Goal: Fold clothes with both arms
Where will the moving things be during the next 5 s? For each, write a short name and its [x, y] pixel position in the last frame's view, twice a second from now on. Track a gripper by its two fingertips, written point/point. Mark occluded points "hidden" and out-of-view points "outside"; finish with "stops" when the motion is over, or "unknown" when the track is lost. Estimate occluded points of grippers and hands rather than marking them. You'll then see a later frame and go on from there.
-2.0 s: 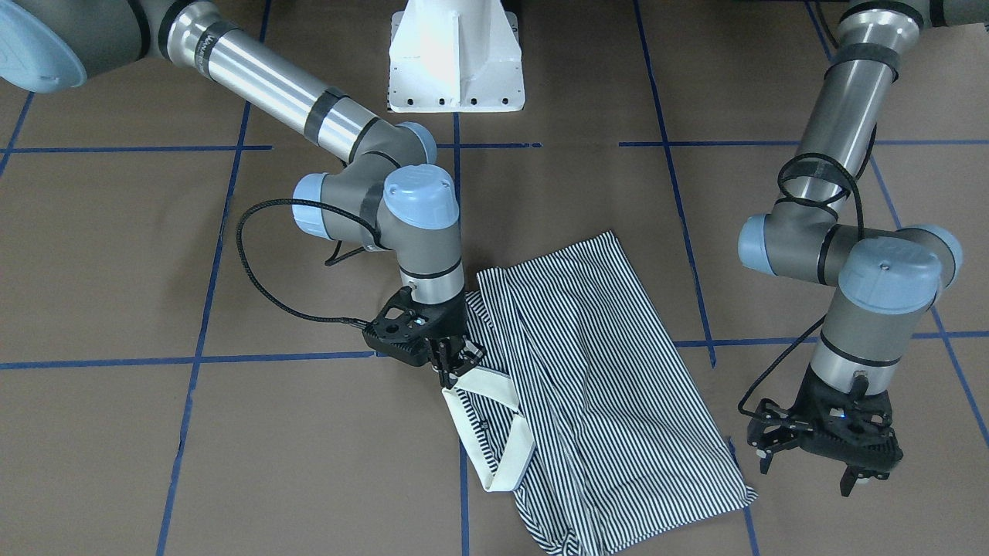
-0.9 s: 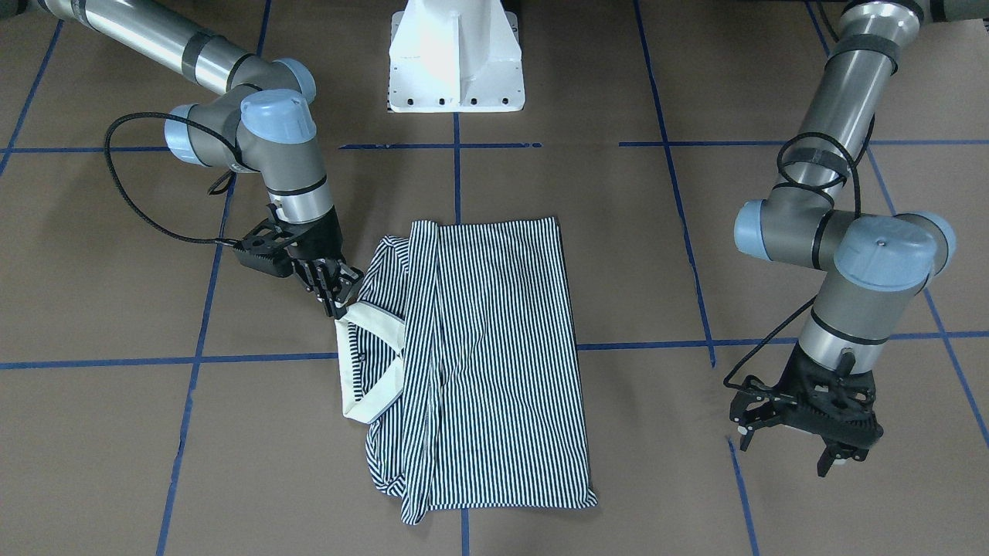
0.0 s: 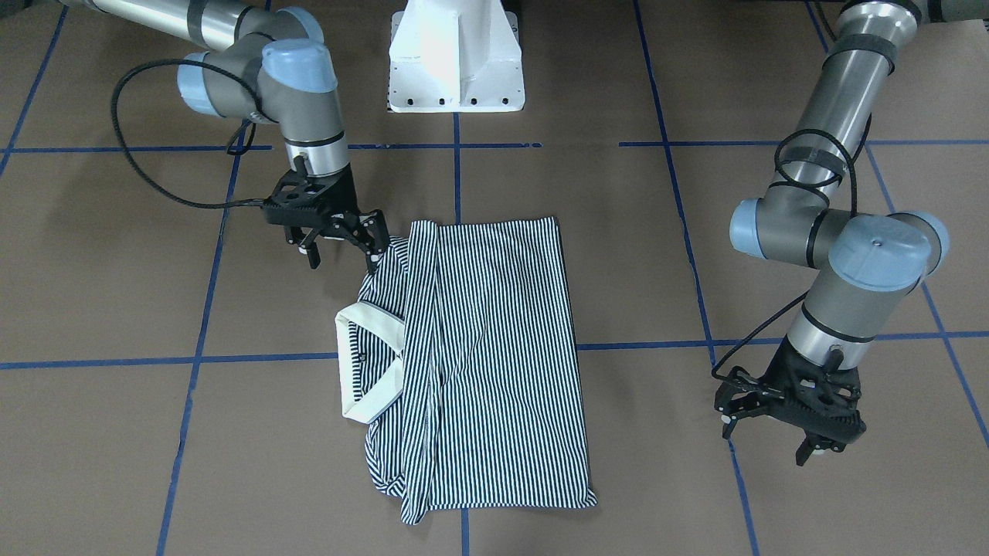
robot's left gripper: [794, 460]/[727, 435] [766, 443]/[702, 419] [764, 437]/[701, 413] [762, 432]/[699, 409] [763, 431]/[700, 407] [762, 431]/[700, 407] [762, 431]/[699, 407] [759, 430]/[697, 406] [750, 426]/[688, 402] [733, 418]/[673, 395] [730, 417]/[670, 394]
robot's right gripper: [374, 271]/[322, 266] [435, 236]/[389, 234] [463, 213]/[414, 222] [444, 218]/[407, 228] [445, 229]/[418, 236] [438, 229]/[419, 235] [437, 229]/[421, 235] [431, 229]/[426, 231] [399, 222]/[398, 222] [383, 223]/[382, 224] [404, 215]/[366, 226]

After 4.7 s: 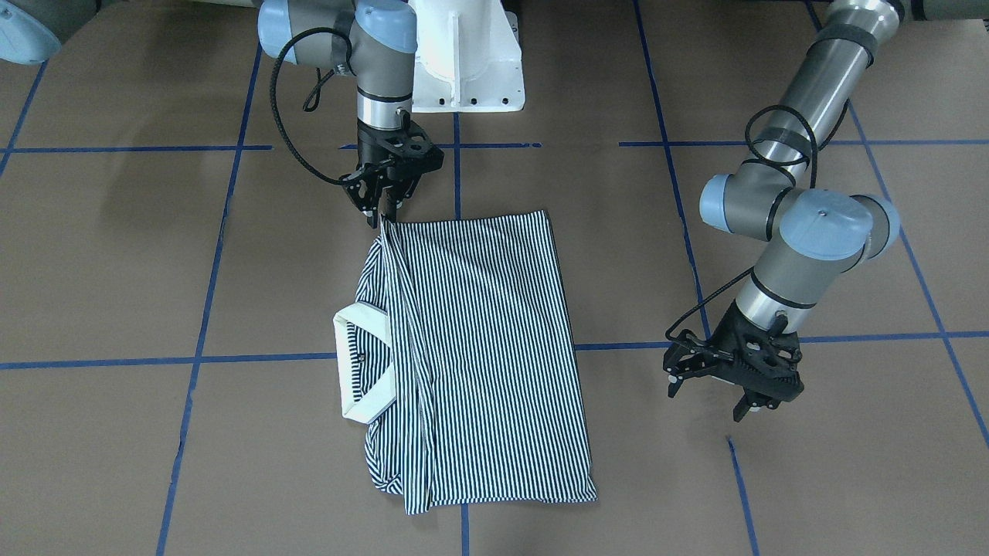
robot's right gripper: [390, 221]/[375, 226] [412, 212]/[362, 227] [420, 227]/[372, 239] [408, 235]/[377, 243] [396, 237]/[386, 240] [401, 235]/[401, 235] [406, 225]/[406, 226] [374, 220]/[374, 220] [387, 212]/[357, 216] [409, 241]/[352, 248] [414, 279]/[360, 285]

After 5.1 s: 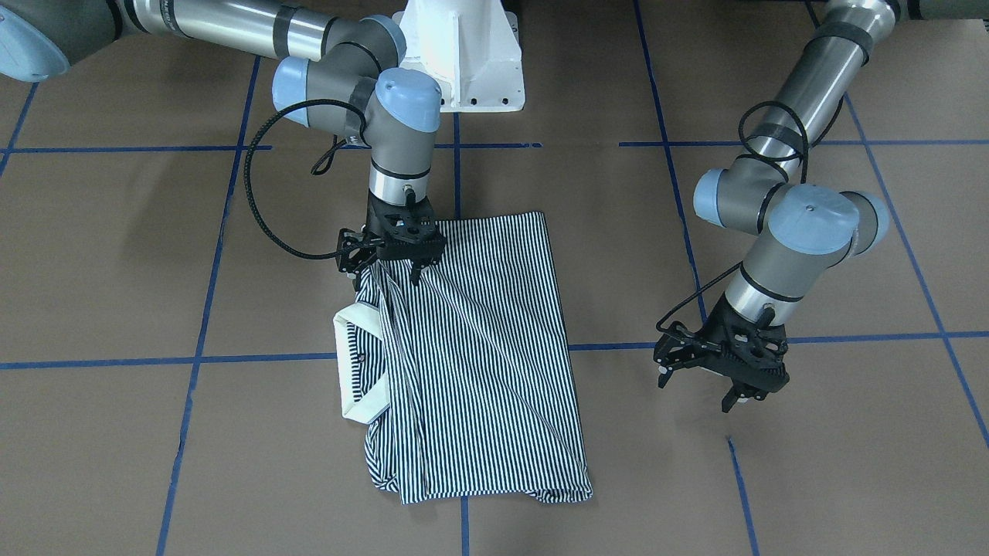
striped shirt with white collar: [467, 360] [467, 360] [461, 360] [443, 361] stops
robot's left gripper: [721, 408]/[662, 385] [720, 408]/[662, 385] [720, 408]/[662, 385] [720, 408]/[662, 385] [718, 407]/[660, 384] [670, 363]/[613, 343] [580, 265]/[529, 248] [515, 211]/[481, 207] [513, 206]/[483, 207] stops
robot's right gripper: [413, 283]/[360, 288] [409, 290]/[358, 295] [389, 302]/[338, 309] [329, 334]/[273, 345] [315, 352]/[253, 365] [327, 345]/[265, 362] [303, 311]/[252, 319] [276, 293]/[235, 297] [272, 294]/[232, 298] stops

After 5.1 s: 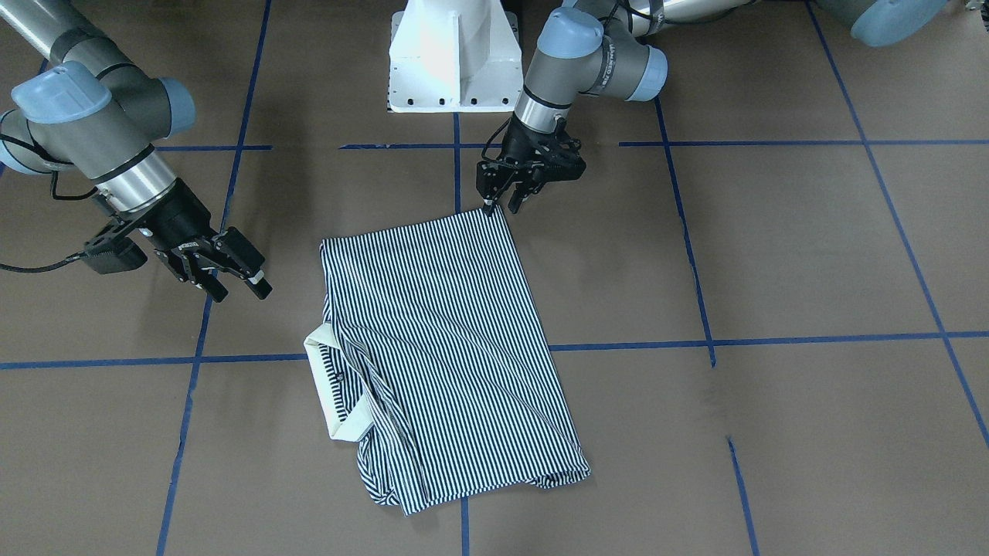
robot's right gripper: [267, 296]/[226, 299] [266, 296]/[226, 299] [266, 296]/[225, 299] [264, 296]/[223, 299] [264, 296]/[223, 298] [284, 290]/[245, 291] [319, 268]/[284, 262] [350, 245]/[314, 233] [362, 245]/[328, 231] [358, 252]/[325, 238] [361, 256]/[329, 242]

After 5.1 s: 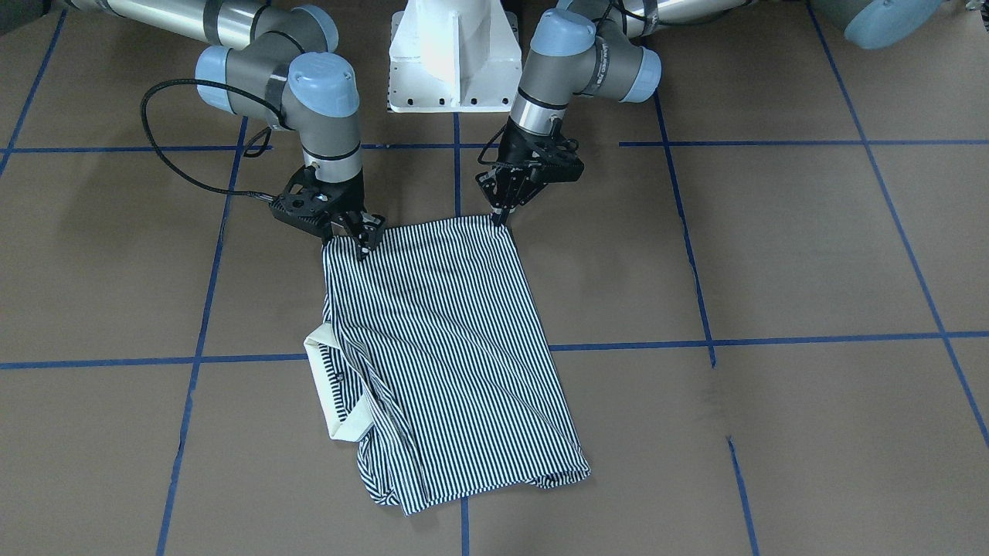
striped shirt with white collar: [443, 361] [443, 361] [443, 361] [443, 361] [443, 361] [442, 316] [440, 253] [443, 267] [445, 281] [448, 295] [447, 297]
robot's left gripper: [496, 225]/[496, 225] [496, 225]/[495, 225] [495, 224]/[495, 224] [495, 224]/[494, 224] [493, 222]/[493, 222] [488, 192]/[487, 192] [495, 113]/[494, 112] [505, 110]/[504, 110] [510, 188]/[510, 188] [518, 288]/[518, 288] [530, 336]/[530, 336]
robot's right gripper: [363, 257]/[331, 243] [364, 256]/[334, 243] [364, 254]/[335, 242] [354, 250]/[348, 247] [360, 248]/[359, 248] [365, 215]/[364, 215] [350, 120]/[349, 120] [351, 117]/[350, 117] [363, 171]/[361, 170] [379, 258]/[378, 257] [387, 329]/[385, 328]

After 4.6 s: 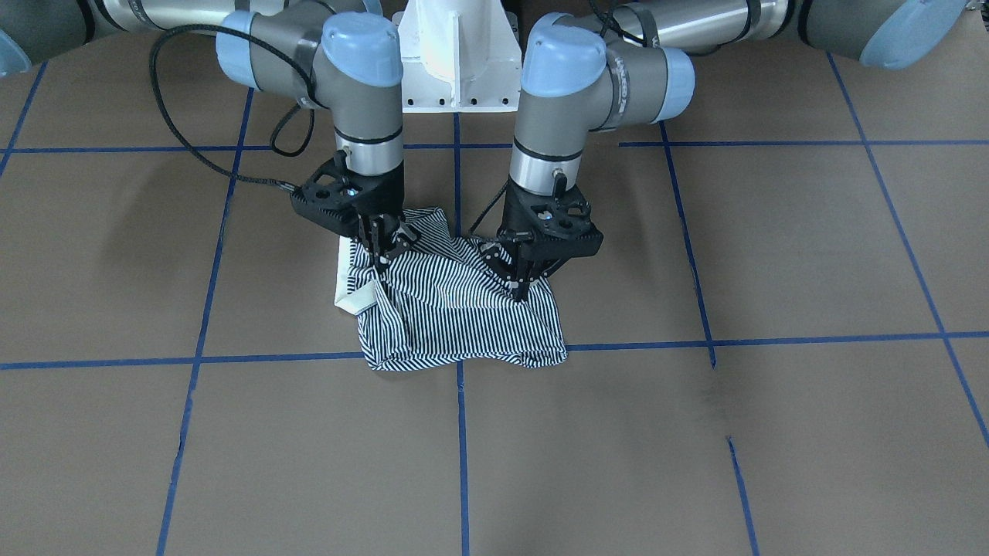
robot's left gripper: [519, 298]/[518, 298] [533, 338]/[532, 338] [542, 347]/[540, 347] [581, 348]/[537, 343] [614, 346]/[557, 333] [616, 346]/[559, 333] [616, 346]/[560, 333] [614, 345]/[558, 333] [610, 341]/[553, 329] stops
robot's right gripper: [381, 269]/[379, 268] [387, 333]/[385, 332] [381, 347]/[379, 346] [400, 352]/[364, 339] [411, 311]/[351, 297] [417, 251]/[361, 244] [407, 221]/[364, 217] [407, 202]/[362, 193] [387, 211]/[351, 195] [378, 223]/[349, 204] [377, 230]/[354, 213]

